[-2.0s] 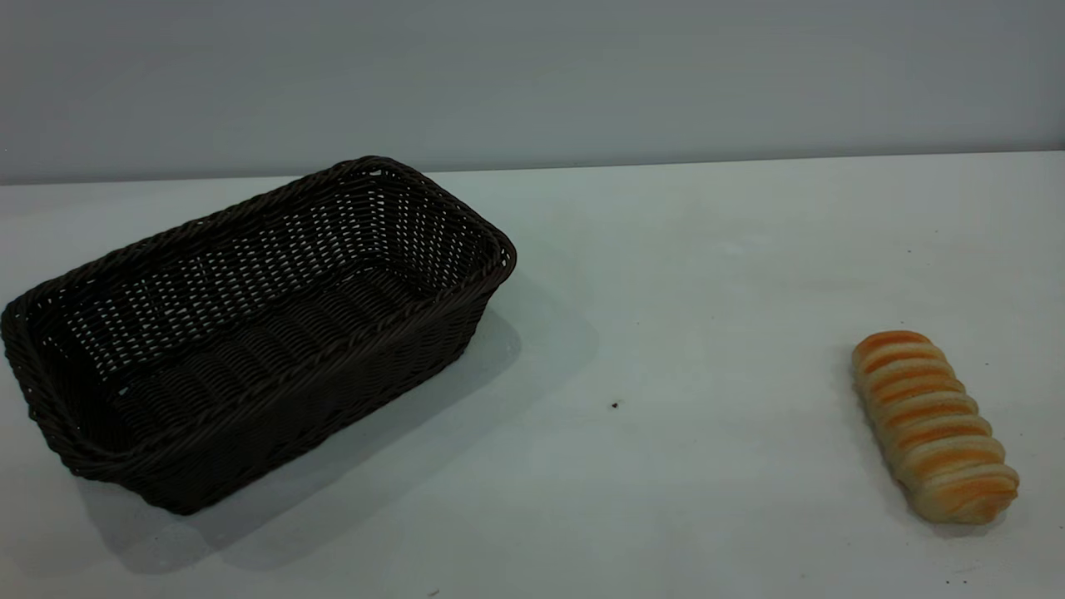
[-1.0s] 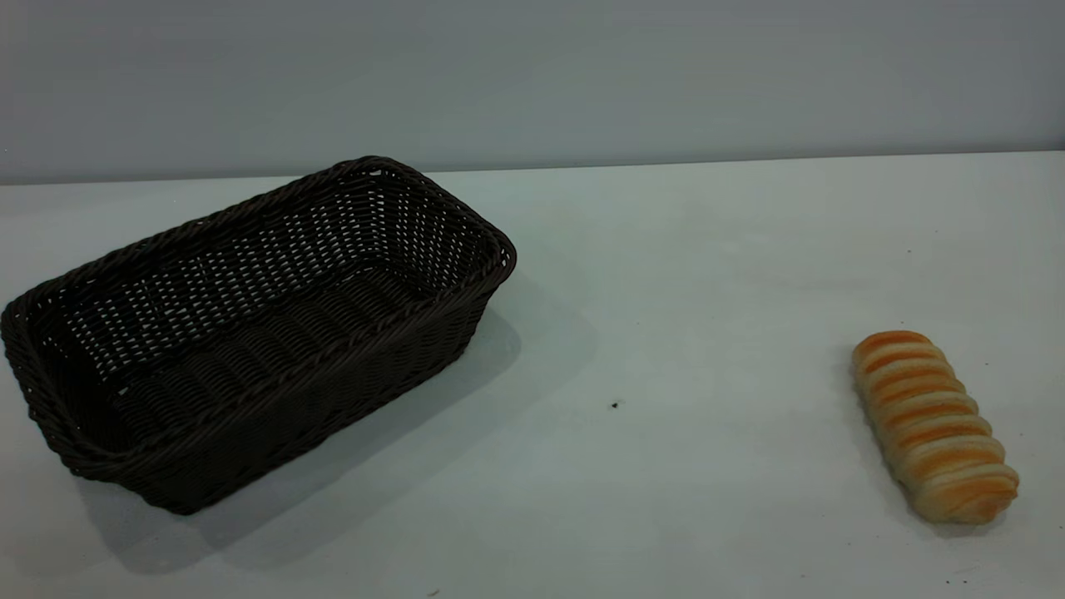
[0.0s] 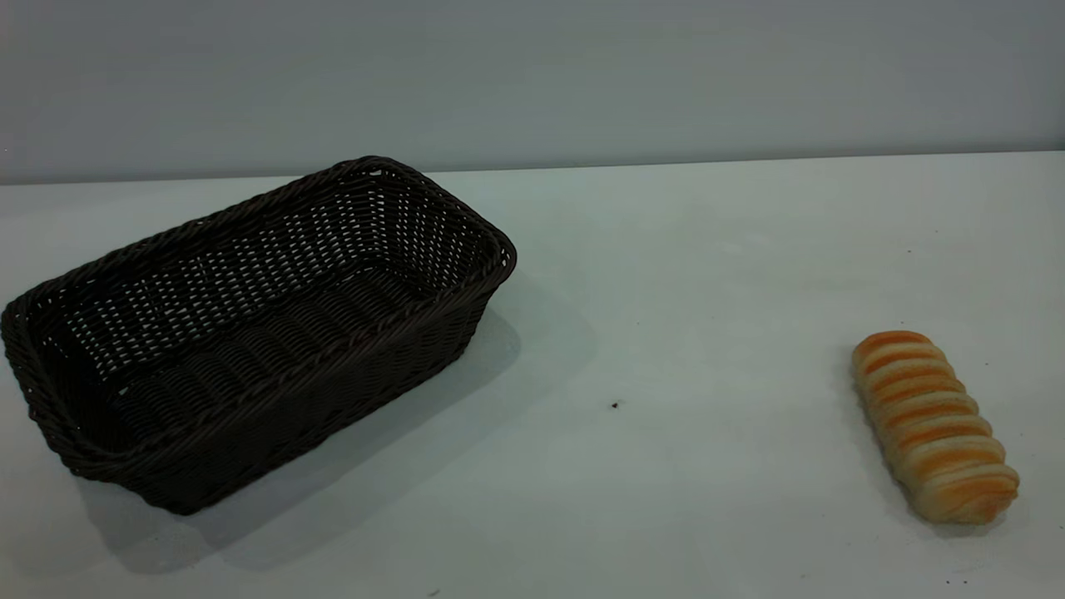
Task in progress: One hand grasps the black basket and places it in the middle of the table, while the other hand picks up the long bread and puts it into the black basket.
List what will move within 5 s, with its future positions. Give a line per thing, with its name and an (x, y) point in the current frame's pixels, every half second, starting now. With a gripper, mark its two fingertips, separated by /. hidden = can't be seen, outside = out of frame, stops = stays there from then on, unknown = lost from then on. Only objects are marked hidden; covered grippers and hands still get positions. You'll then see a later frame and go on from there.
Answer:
black wicker basket: (260, 333) (260, 333) (260, 333) (261, 333) (267, 331) (273, 330) (286, 328) (338, 318) (390, 308) (426, 308) (431, 321)
robot's left gripper: outside outside outside outside outside/(67, 335) (48, 454)/(139, 422) (117, 462)/(161, 441) (124, 402)/(167, 384) (209, 276)/(245, 264) (259, 349)/(284, 339) (269, 361)/(293, 352)

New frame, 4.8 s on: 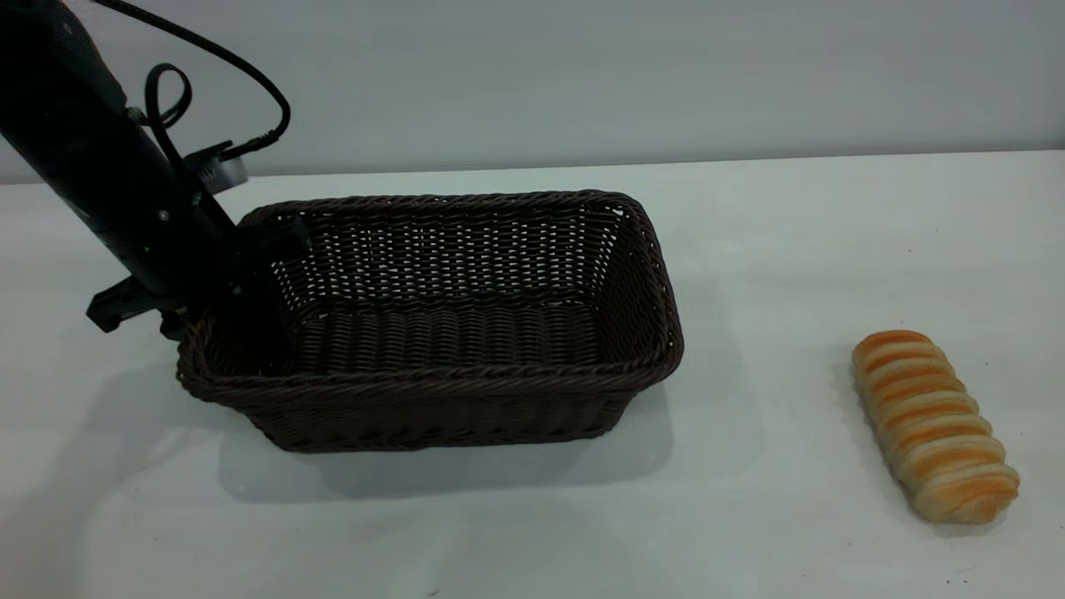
long striped bread: (934, 428) (934, 428) (934, 428) (934, 428) (934, 428) (935, 428) (916, 308) (702, 217) (554, 283) (545, 345) (534, 351)
robot's left gripper: (269, 361)/(293, 352) (269, 361)/(293, 353) (248, 341)/(305, 322) (127, 195)/(204, 182) outside outside outside outside outside outside outside
robot's right gripper: outside outside outside outside (1016, 298)/outside (951, 386)/(1013, 379) (962, 394)/(970, 394) (698, 151)/(704, 151) (537, 241)/(576, 233) (978, 131)/(1035, 126) outside

